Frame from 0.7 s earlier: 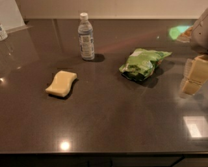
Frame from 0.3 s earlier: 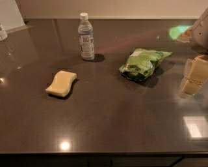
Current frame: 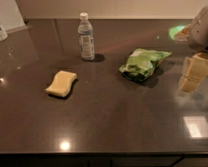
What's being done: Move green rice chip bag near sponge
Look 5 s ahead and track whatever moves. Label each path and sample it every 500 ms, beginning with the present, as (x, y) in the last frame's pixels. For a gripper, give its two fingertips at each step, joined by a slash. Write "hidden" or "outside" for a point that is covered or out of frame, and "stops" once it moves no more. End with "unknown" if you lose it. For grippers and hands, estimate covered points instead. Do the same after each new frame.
green rice chip bag: (143, 64) (143, 64) (143, 64) (143, 64) (143, 64) (143, 64) (143, 63) (143, 63) (142, 62) (138, 60) (128, 57)
robot gripper: (174, 38)/(181, 95) (161, 36)/(172, 90) (150, 35)/(166, 84) (140, 34)/(163, 79) (132, 38)/(160, 77) (127, 42)/(158, 77) (127, 49)/(153, 76) (128, 56)/(147, 75) (129, 57)/(143, 71) (126, 54)/(136, 66) (115, 49)/(124, 62)

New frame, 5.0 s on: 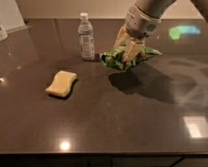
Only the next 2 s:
green rice chip bag: (128, 57) (118, 62) (109, 68) (103, 74) (102, 76)
robot gripper: (115, 49)/(124, 62) (104, 52)/(111, 65) (96, 59)/(101, 72) (90, 65)/(94, 78) (87, 68)/(92, 83)

